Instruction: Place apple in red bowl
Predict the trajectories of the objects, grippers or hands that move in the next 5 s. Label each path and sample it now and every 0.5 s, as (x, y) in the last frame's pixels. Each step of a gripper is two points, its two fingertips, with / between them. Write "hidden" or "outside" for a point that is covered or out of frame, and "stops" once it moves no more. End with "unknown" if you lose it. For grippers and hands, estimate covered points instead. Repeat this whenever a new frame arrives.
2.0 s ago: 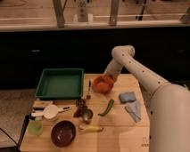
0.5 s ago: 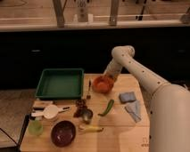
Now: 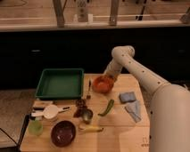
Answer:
red apple: (108, 80) (108, 80) (106, 80) (105, 80) (105, 81) stops
robot's right gripper: (109, 82)/(107, 81) (110, 82)/(107, 82) (112, 83)/(100, 80) (113, 83)/(97, 80) stops

